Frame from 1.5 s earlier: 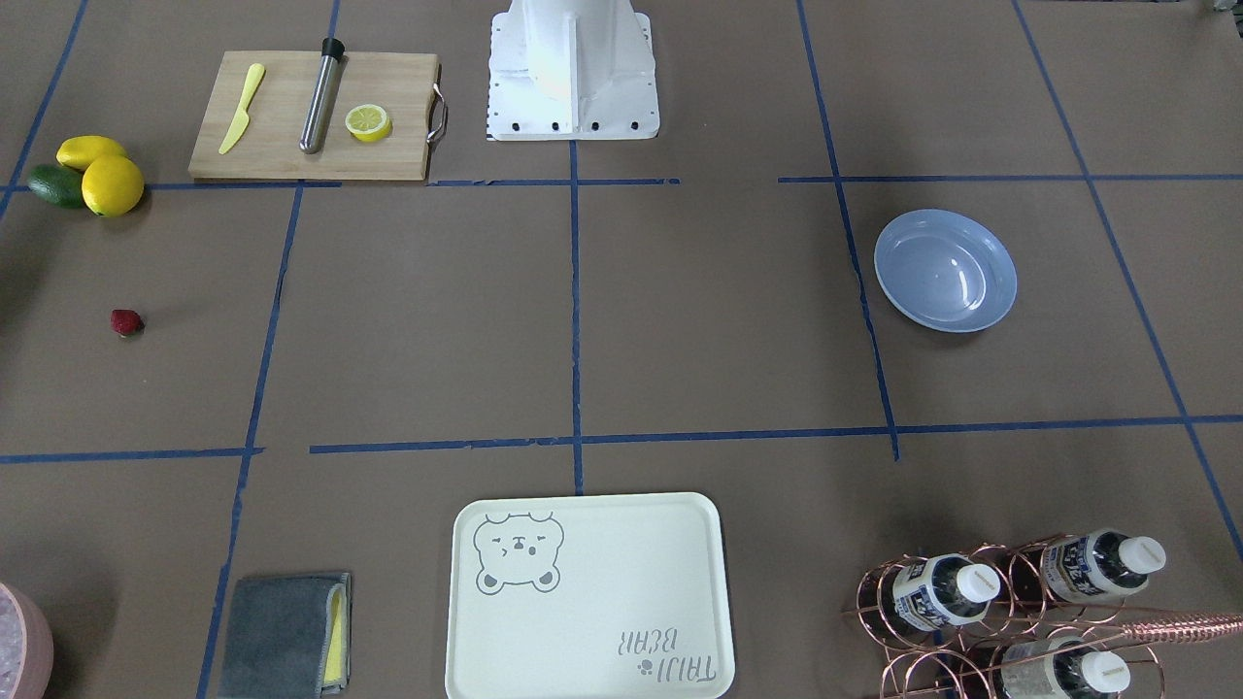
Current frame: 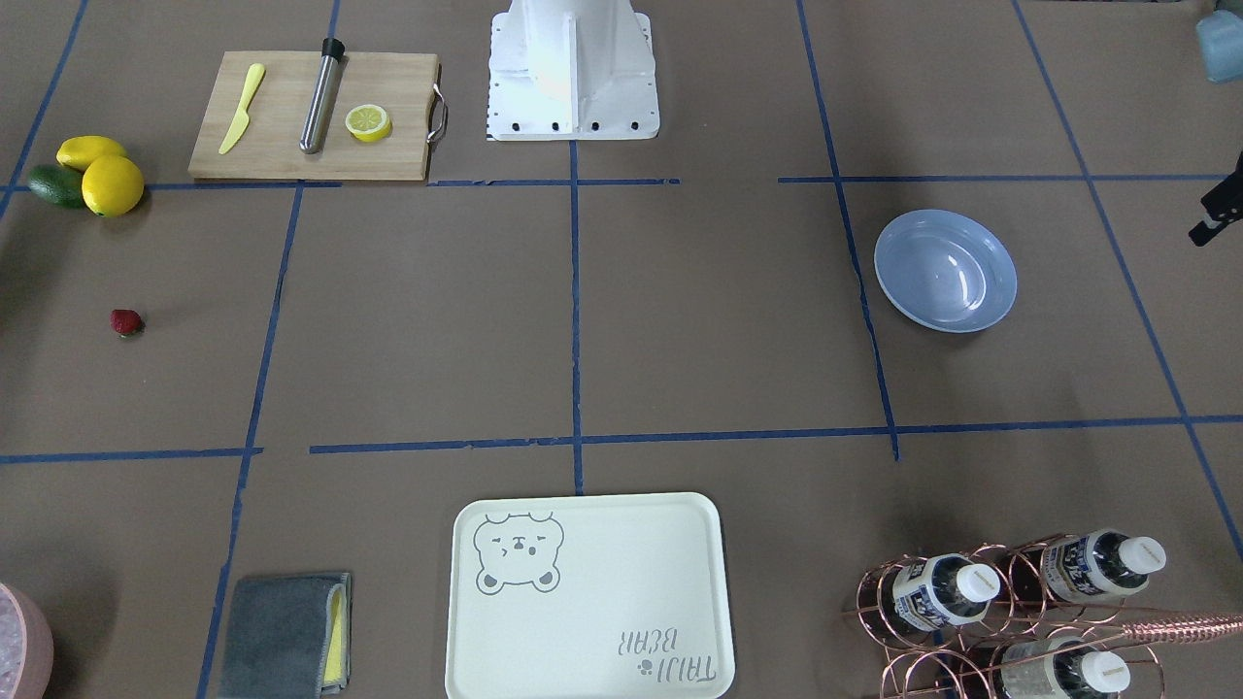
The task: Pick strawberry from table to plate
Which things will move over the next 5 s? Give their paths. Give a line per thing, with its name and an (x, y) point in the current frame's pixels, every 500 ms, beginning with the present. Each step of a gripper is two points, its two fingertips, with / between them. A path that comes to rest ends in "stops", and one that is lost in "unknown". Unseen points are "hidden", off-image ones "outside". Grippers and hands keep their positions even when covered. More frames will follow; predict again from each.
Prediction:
light blue plate: (944, 270) (944, 270) (944, 270) (944, 270) (944, 270) (944, 269) (937, 256) (930, 243) (835, 264) (739, 286) (646, 307)
robot's left gripper: outside/(1198, 241) (1148, 234)/(1095, 230) (1085, 249)/(1035, 248) (1035, 275)/(988, 275) (1021, 278)/(985, 278) (1019, 276)/(989, 276) (1005, 275)/(997, 275) (996, 238)/(993, 238) (986, 250)/(983, 250) (871, 287)/(868, 287) (711, 282)/(708, 282)

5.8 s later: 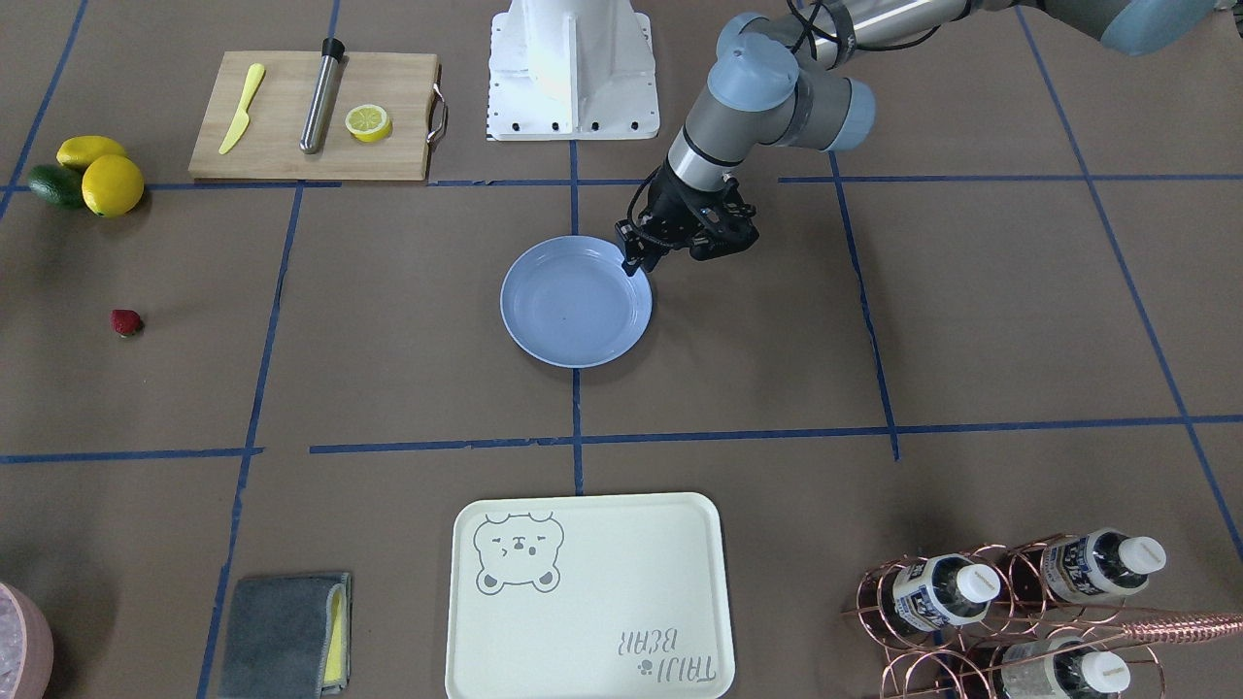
red strawberry: (126, 322) (126, 322) (126, 322) (126, 322) (126, 322) (127, 322) (134, 320) (141, 317) (165, 312) (323, 292) (482, 271)
robot's left gripper: (646, 266)/(631, 269) (711, 262)/(654, 270) (777, 280)/(713, 289) (790, 287)/(725, 295) (790, 287)/(725, 296) (790, 286)/(724, 295) (788, 285)/(723, 293) (788, 283)/(722, 290) (836, 293)/(767, 302) (970, 319)/(892, 324) (1132, 323)/(1043, 323)
robot's right gripper: outside (9, 293)/outside (105, 309)/(31, 313) (164, 313)/(96, 316) (171, 325)/(110, 327) (165, 324)/(104, 326) (157, 322)/(100, 323) (144, 325)/(120, 325) (175, 314)/(150, 317) (317, 300)/(292, 304) (504, 268)/(479, 272)

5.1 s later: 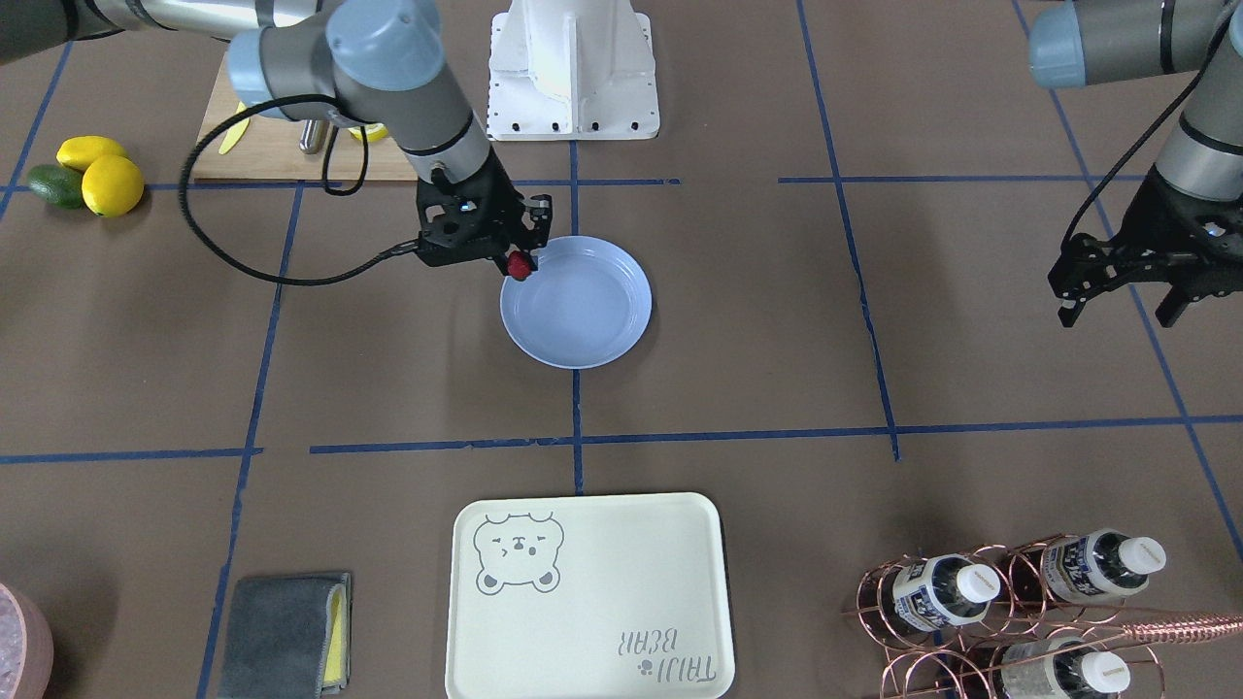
red strawberry: (519, 266) (560, 289) (577, 302) stops
robot's left gripper: (1156, 321)/(1065, 320) (1179, 316)/(1087, 314) (1176, 316)/(1085, 314) (1176, 317)/(1084, 314) (1175, 318)/(1084, 315) (1177, 315)/(1087, 312) (1236, 299)/(1143, 292) outside outside outside outside
robot's right gripper: (533, 271)/(509, 275) (591, 295)/(568, 298) (589, 309)/(566, 312) (586, 314)/(562, 316) (607, 301)/(549, 308) (543, 274)/(468, 278) (293, 283)/(202, 295) outside outside outside outside

